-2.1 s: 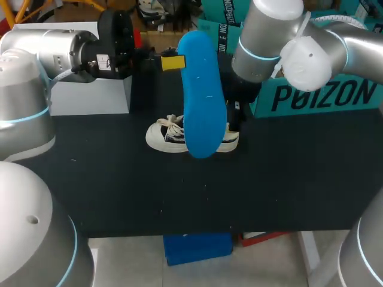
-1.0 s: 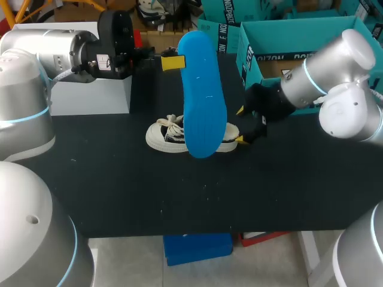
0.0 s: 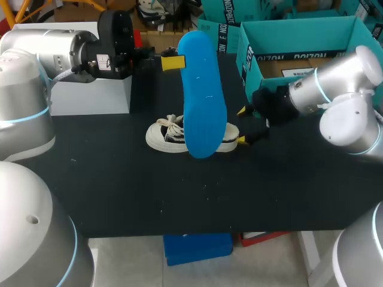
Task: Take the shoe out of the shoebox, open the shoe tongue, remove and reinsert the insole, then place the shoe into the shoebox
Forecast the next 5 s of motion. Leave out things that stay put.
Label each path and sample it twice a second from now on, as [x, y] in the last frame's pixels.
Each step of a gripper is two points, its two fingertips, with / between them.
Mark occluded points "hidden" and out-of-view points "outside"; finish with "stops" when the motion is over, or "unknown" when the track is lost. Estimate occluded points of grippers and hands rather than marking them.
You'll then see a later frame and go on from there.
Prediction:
white and black canvas shoe: [193, 135] [193, 135] [193, 135] [193, 135] [193, 135] [192, 136] [194, 135] [194, 136] [201, 125] [208, 114] [206, 118]
robot's right gripper: [238, 140]/[239, 118] [234, 131]/[233, 109] [222, 127]/[221, 106] [210, 129]/[208, 109] [204, 133]/[202, 114] [197, 131]/[197, 126] [199, 128]/[198, 127] [199, 128]/[199, 128] [208, 115]/[208, 114] [217, 104]/[217, 104] [219, 109]/[220, 109]

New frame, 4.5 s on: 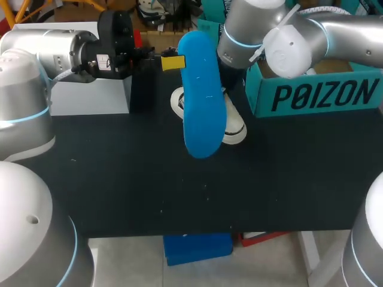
white and black canvas shoe: [208, 114] [206, 118] [204, 122] [202, 128] [202, 131] stops
robot's right gripper: [217, 104]/[217, 104] [219, 109]/[220, 109] [215, 117]/[216, 117] [214, 125]/[214, 125] [211, 127]/[216, 127] [206, 128]/[230, 123] [213, 120]/[238, 111] [224, 112]/[250, 104] [223, 105]/[249, 102] [227, 82]/[252, 89] [227, 80]/[247, 97]

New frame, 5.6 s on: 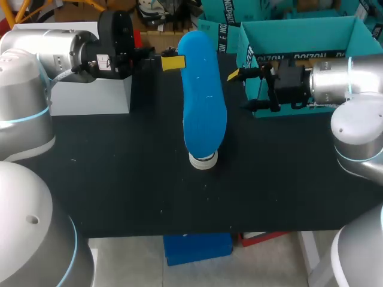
blue and white insole: [203, 96] [203, 96] [203, 96] [203, 96] [202, 95] [198, 94] [186, 95] [184, 94] [182, 107] [174, 126] [169, 127]
robot's left gripper: [186, 57]/[185, 57] [186, 57]/[185, 57] [186, 57]/[185, 57] [186, 57]/[185, 57] [186, 57]/[185, 57] [182, 71]/[181, 72] [173, 86]/[172, 87] [173, 85]/[172, 87] [175, 109]/[173, 110] [163, 145]/[162, 146] [158, 150]/[157, 151]
robot's right gripper: [228, 80]/[238, 102] [231, 83]/[233, 106] [232, 90]/[232, 113] [233, 100]/[233, 122] [232, 105]/[233, 126] stops

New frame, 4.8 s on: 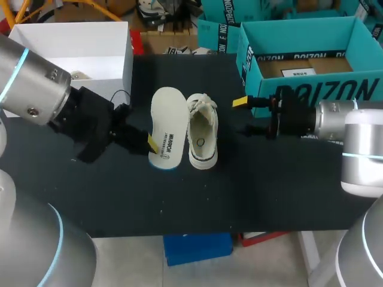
blue and white insole: [169, 127] [169, 127] [172, 132] [176, 137] [184, 135] [200, 121] [198, 119] [194, 120] stops
robot's left gripper: [158, 149]/[158, 150] [158, 151]/[157, 151] [163, 179]/[163, 179] [167, 181]/[167, 182] [182, 159]/[182, 159] [198, 143]/[197, 144] [192, 146]/[192, 146] stops
robot's right gripper: [233, 105]/[233, 126] [233, 105]/[233, 126] [233, 105]/[233, 126] [232, 105]/[233, 126] [232, 105]/[233, 126] [232, 105]/[233, 126] [232, 105]/[233, 126] [232, 103]/[234, 122] [215, 104]/[216, 118] [208, 102]/[209, 116] [198, 106]/[200, 121]

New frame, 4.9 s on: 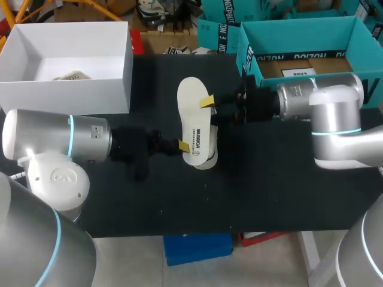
robot's left gripper: [190, 147]/[190, 147] [190, 147]/[190, 147] [190, 147]/[190, 147] [190, 145]/[188, 147] [185, 134]/[166, 146] [184, 121]/[156, 134] [193, 116]/[160, 124] [192, 119]/[158, 126] [211, 118]/[176, 122] [219, 123]/[185, 125] [216, 112]/[182, 114]
robot's right gripper: [199, 105]/[201, 120] [199, 110]/[200, 119] [200, 116]/[200, 117] stops

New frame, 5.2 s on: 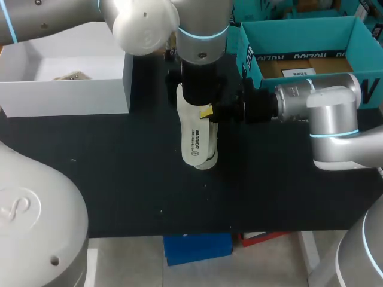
robot's left gripper: [213, 101]/[180, 103] [214, 80]/[182, 82] [210, 66]/[179, 69] [212, 68]/[181, 71] [213, 82]/[181, 85] [213, 101]/[179, 105] [213, 123]/[178, 126] [208, 124]/[173, 130] [192, 118]/[162, 127] [179, 115]/[157, 131] [171, 114]/[160, 135]

